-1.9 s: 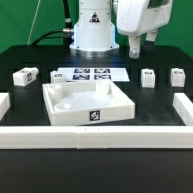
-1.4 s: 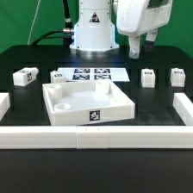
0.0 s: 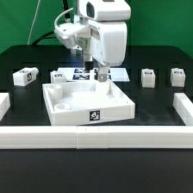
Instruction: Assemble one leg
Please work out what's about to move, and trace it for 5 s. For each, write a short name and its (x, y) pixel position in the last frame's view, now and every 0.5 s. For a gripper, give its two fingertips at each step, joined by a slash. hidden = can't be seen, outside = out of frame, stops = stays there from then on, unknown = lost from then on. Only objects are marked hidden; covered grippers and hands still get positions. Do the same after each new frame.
white square tabletop: (87, 102) (87, 102) (87, 102) (87, 102) (88, 103) (89, 103) (103, 106) (127, 109) (145, 111) stops
robot gripper: (102, 81)/(89, 69) (97, 83)/(86, 71) (93, 90)/(82, 77) (90, 94)/(82, 81) (88, 92)/(84, 84) (87, 90)/(85, 87) (104, 92)/(103, 89) (127, 96)/(126, 93) (145, 100)/(144, 97) (146, 103)/(143, 95) (147, 103)/(142, 87)

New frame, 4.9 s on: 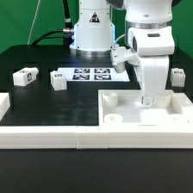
robot gripper: (147, 106)/(141, 90) (150, 89)/(145, 74) (151, 74)/(150, 62) (146, 73)/(155, 61) (144, 71)/(171, 63) (153, 68)/(189, 64) (159, 66)/(191, 65) (158, 67)/(191, 67) (161, 67)/(191, 69) (161, 75)/(191, 77) (162, 81)/(191, 83)

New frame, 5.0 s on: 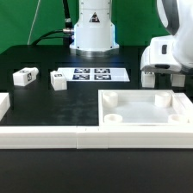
white table leg with tags: (178, 78) (179, 78) (179, 78) (182, 67) (185, 58) (191, 47) (191, 52) (191, 56) (185, 56) (182, 59) (184, 61)
robot gripper: (162, 81)/(191, 83) (171, 82)/(186, 83) (171, 82)/(186, 83) (174, 69)/(190, 70) (177, 59)/(191, 59) (185, 45)/(191, 45) (187, 50)/(191, 49) (184, 54)/(191, 52) (176, 55)/(191, 54) (172, 58)/(191, 56) (173, 59)/(191, 58)

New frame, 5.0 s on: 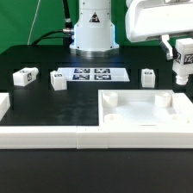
white table leg with tags: (184, 61) (182, 67) (181, 77) (180, 87) (179, 93) (181, 95) (180, 96) (177, 97) stops
robot gripper: (173, 59)/(191, 58) (170, 65)/(191, 64) (169, 75)/(191, 74) (168, 84)/(191, 83) (168, 90)/(191, 89) (169, 92)/(191, 91) (168, 94)/(191, 92) (162, 95)/(191, 93) (159, 95)/(191, 93) (158, 81)/(191, 79) (161, 88)/(191, 83)

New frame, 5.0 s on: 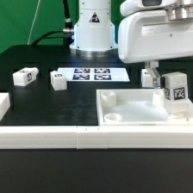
robot gripper: (161, 88)/(191, 83) (162, 90)/(191, 83) (168, 89)/(191, 85) (166, 89)/(191, 89) (165, 88)/(189, 91) (165, 88)/(187, 92) (160, 89)/(190, 93) (155, 92)/(191, 93) (155, 95)/(191, 90) (163, 93)/(190, 90) (163, 93)/(190, 93)

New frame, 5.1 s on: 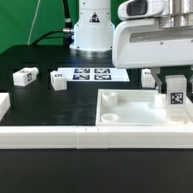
white table leg with tags: (176, 100) (177, 99) (179, 99) (180, 99) (181, 100) (181, 100) (178, 100) (177, 100) (178, 100) (180, 101) (181, 101)
robot gripper: (163, 93)/(190, 94) (163, 92)/(187, 96) (161, 92)/(189, 97) (159, 93)/(191, 98) (157, 94)/(191, 99) (156, 95)/(191, 94) (162, 95)/(191, 91) (163, 95)/(190, 94) (164, 94)/(190, 97) (169, 93)/(187, 98) (168, 92)/(188, 100)

